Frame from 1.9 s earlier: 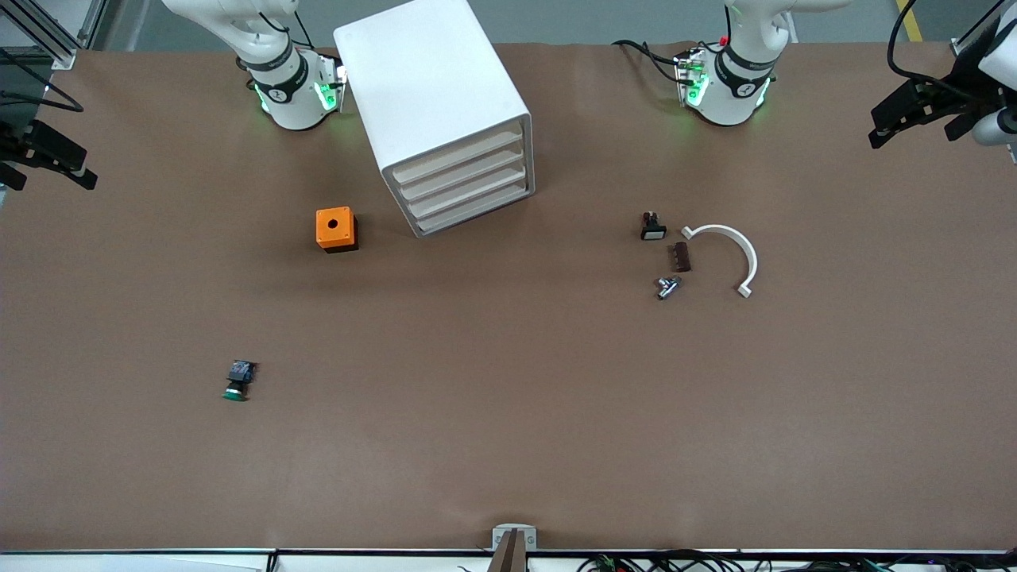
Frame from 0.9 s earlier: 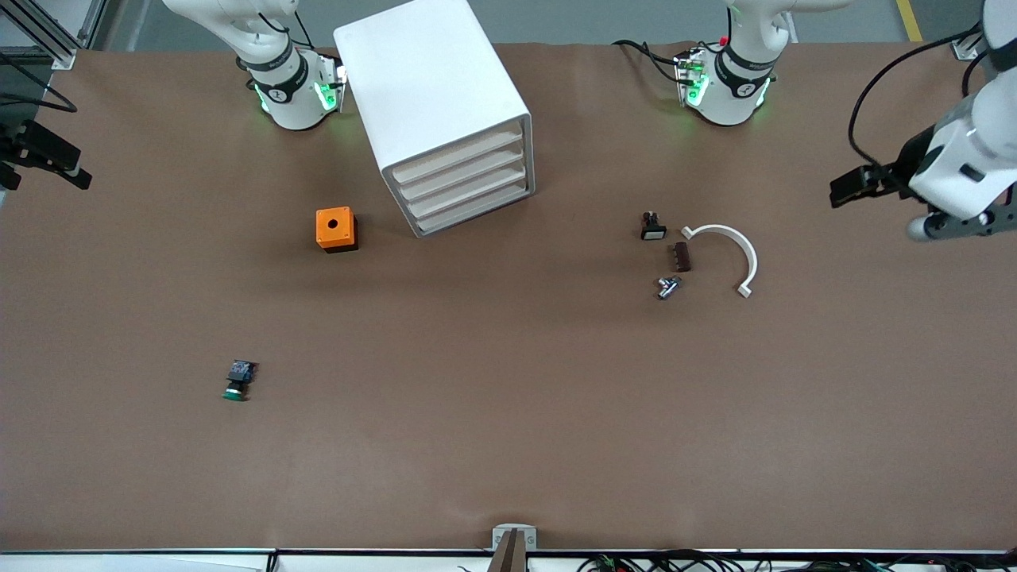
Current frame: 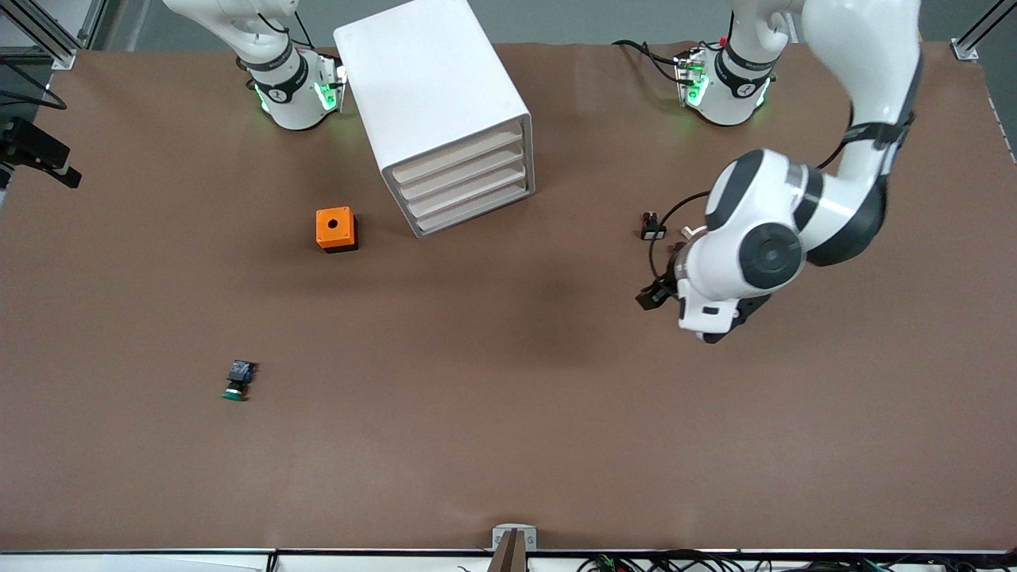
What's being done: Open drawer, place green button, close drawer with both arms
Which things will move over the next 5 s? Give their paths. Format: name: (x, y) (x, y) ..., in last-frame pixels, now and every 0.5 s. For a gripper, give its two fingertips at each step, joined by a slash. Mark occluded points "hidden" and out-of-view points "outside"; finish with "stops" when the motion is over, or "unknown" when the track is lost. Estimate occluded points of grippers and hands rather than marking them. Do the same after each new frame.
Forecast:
green push button: (238, 380) (238, 380) (238, 380) (238, 380) (238, 380) (238, 380) (238, 380) (238, 380) (240, 380) (246, 375) (243, 333)
white drawer: (456, 168) (456, 168) (456, 168) (456, 168) (457, 171) (459, 173) (461, 176) (472, 200) (481, 218) stops
robot's left gripper: (648, 292)/(686, 262) (578, 283)/(594, 241) (528, 249)/(529, 210) (508, 230)/(499, 203) (492, 207)/(484, 188) (480, 191)/(475, 177) (485, 204)/(483, 200) (510, 251)/(508, 245) (519, 280)/(513, 255) (569, 335)/(556, 295) (616, 360)/(604, 313)
robot's right gripper: (10, 183)/(77, 183) (44, 216)/(105, 217) (69, 267)/(124, 270) (111, 306)/(160, 313) (162, 336)/(207, 345) (189, 355)/(230, 365) (208, 363)/(247, 373) (218, 368)/(256, 378) (234, 371)/(256, 376) (244, 364)/(261, 369) (247, 316)/(264, 326)

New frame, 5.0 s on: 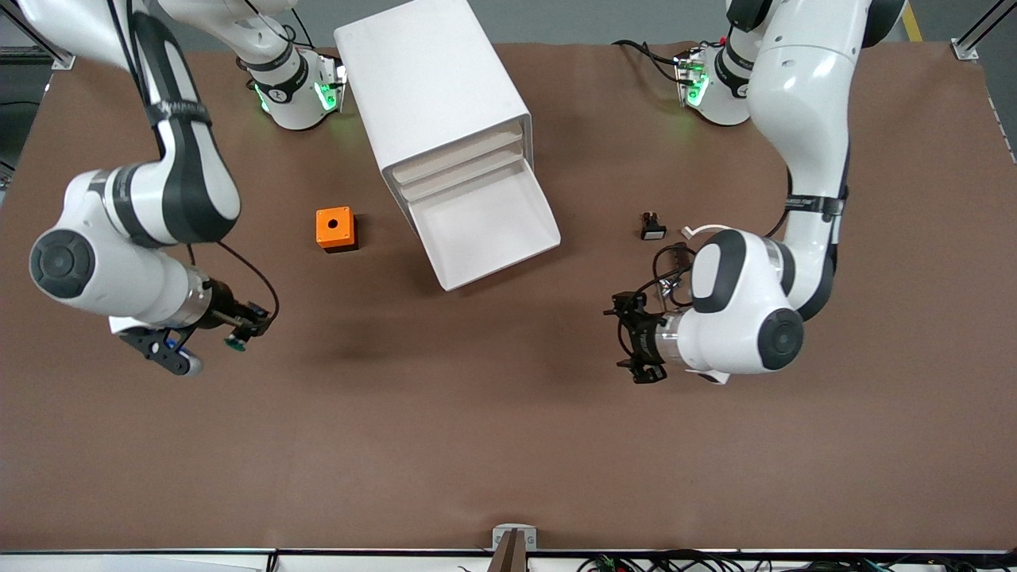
green push button: (243, 331) (336, 270) (416, 243) (460, 232) (484, 230) (487, 233) (488, 237) (491, 235) (483, 224) (471, 197) hidden
white drawer: (481, 219) (481, 219) (481, 219) (481, 219) (481, 219) (481, 219) (481, 219) (481, 219) (475, 207) (461, 179) (456, 169)
robot's left gripper: (619, 361)/(607, 314) (666, 355)/(659, 303) (672, 352)/(677, 299) (659, 346)/(681, 301) (607, 332)/(645, 302) (562, 314)/(604, 296) (545, 311)/(587, 300) (511, 296)/(551, 286) (487, 269)/(526, 257) (471, 239)/(509, 227) (457, 216)/(494, 204)
robot's right gripper: (250, 312)/(267, 323) (347, 253)/(363, 267) (426, 229)/(438, 245) (471, 218)/(481, 234) (495, 219)/(503, 235) (495, 220)/(503, 237) (488, 213)/(510, 248) (407, 234)/(446, 265) (268, 252)/(316, 276) (140, 263)/(193, 277) (34, 261)/(95, 262)

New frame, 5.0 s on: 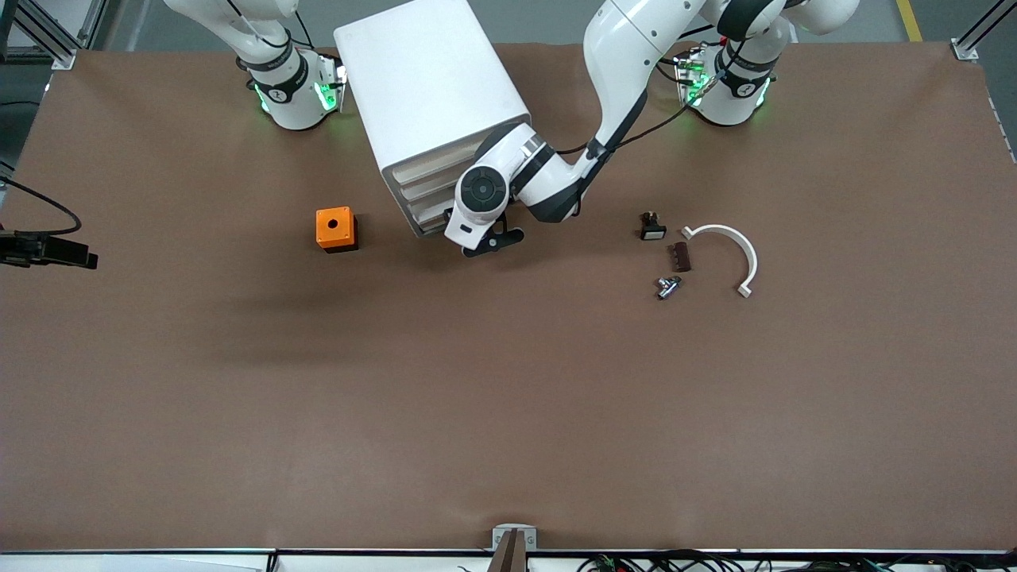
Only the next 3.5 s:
robot's left gripper: (457, 216)/(494, 204) (450, 215)/(487, 204) (488, 272)/(526, 252) (638, 327)/(676, 298) (780, 312)/(828, 286) (871, 238)/(933, 222) (882, 179)/(951, 169) (873, 147)/(943, 139)
robot's right gripper: (32, 261)/(94, 262) (33, 261)/(94, 262) (36, 261)/(97, 263) (45, 261)/(105, 265) (49, 260)/(111, 265) (1, 200)/(66, 207) (26, 191)/(90, 196) (25, 192)/(90, 195)

